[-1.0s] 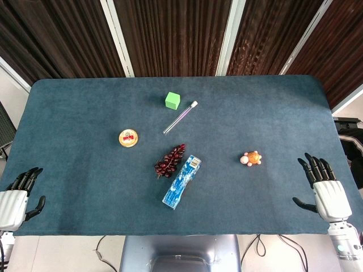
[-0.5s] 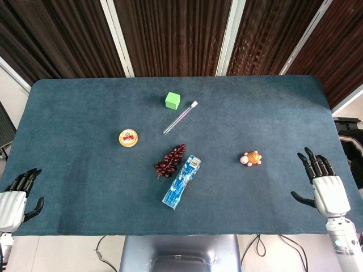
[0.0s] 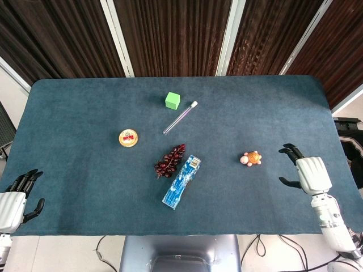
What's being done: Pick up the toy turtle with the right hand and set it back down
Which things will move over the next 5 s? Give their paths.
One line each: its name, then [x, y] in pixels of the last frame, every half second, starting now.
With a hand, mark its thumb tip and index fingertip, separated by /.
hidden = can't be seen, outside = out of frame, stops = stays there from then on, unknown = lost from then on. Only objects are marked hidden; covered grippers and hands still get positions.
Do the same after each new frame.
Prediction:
toy turtle: [251, 159] [251, 159] [251, 159] [251, 158] [252, 158] [253, 157] [249, 142] [252, 135] [252, 135] [251, 135] [251, 139]
right robot hand: [280, 178]/[279, 151] [265, 170]/[263, 149] [256, 168]/[255, 149] [250, 165]/[249, 151] [249, 162]/[249, 153] [250, 161]/[250, 152] [252, 166]/[251, 137] [260, 158]/[262, 125] [259, 147]/[262, 124] [250, 145]/[252, 127] [248, 146]/[250, 132]

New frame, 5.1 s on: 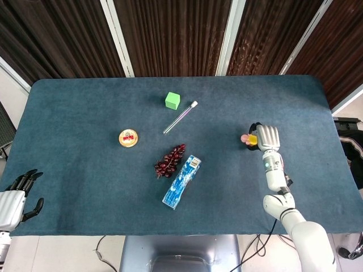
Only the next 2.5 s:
toy turtle: [251, 139] [251, 141] [250, 143] [246, 144] [243, 150] [244, 150]
right robot hand: [247, 146]/[250, 133] [247, 145]/[249, 136] [246, 147]/[248, 138] [244, 150]/[238, 133] [248, 172]/[244, 138] [270, 183]/[271, 146]

